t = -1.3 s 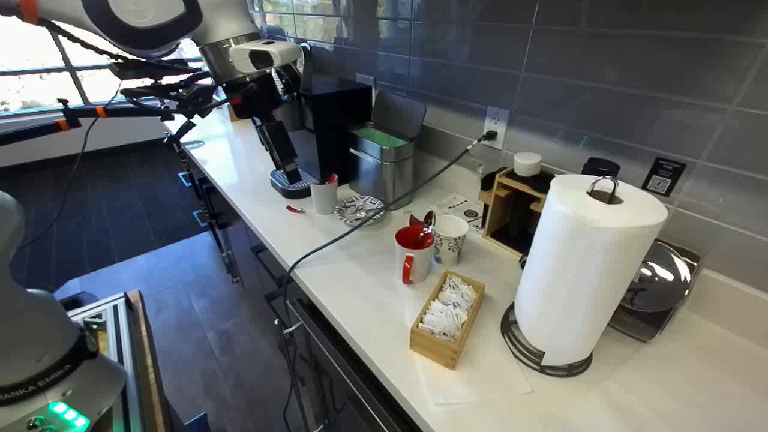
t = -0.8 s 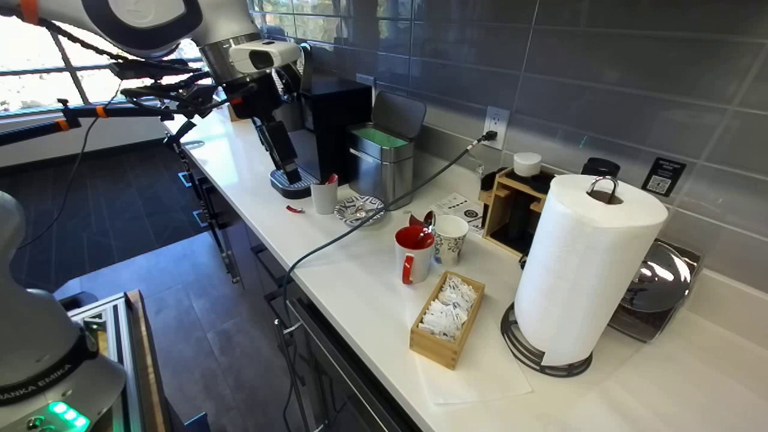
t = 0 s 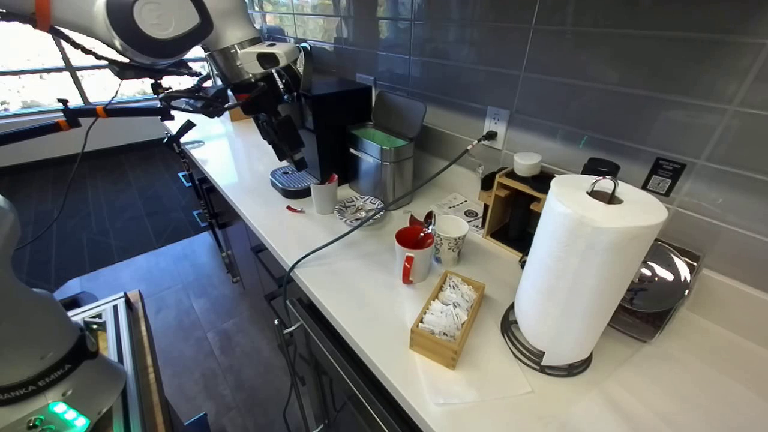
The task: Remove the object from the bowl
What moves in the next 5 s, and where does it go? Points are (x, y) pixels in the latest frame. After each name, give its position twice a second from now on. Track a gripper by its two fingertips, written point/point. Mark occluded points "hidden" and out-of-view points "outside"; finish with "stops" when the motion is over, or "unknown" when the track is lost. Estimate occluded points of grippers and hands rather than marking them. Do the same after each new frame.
small white packet: (358, 214) (358, 214) (358, 214) (358, 214) (358, 214) (358, 214) (358, 214) (356, 210) (356, 200) (335, 220) (311, 235)
gripper: (304, 170)/(286, 161) (314, 165)/(291, 163) (342, 169)/(317, 169) (345, 171)/(320, 172) (357, 191)/(329, 192) (372, 196)/(347, 197) (372, 211)/(357, 211) (361, 210)/(360, 210) (361, 196)/(361, 196) (352, 211)/(352, 211) (315, 232)/(315, 232)

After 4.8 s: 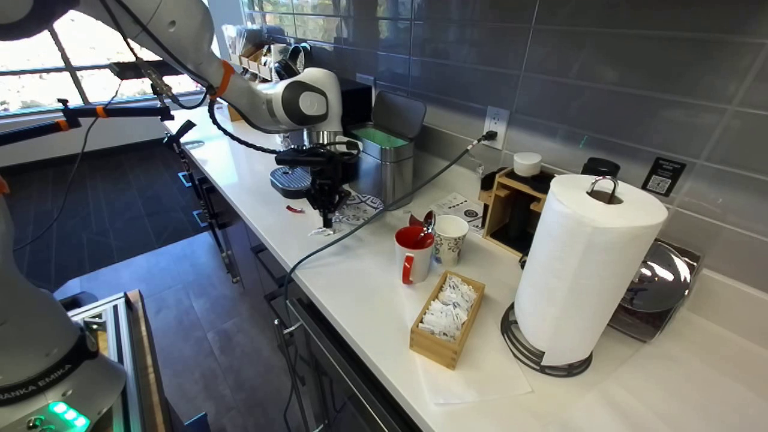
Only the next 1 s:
small white packet: (322, 232) (296, 239) (292, 244)
gripper: (330, 227)/(329, 227) (305, 235)/(305, 235) (309, 238)/(294, 233)

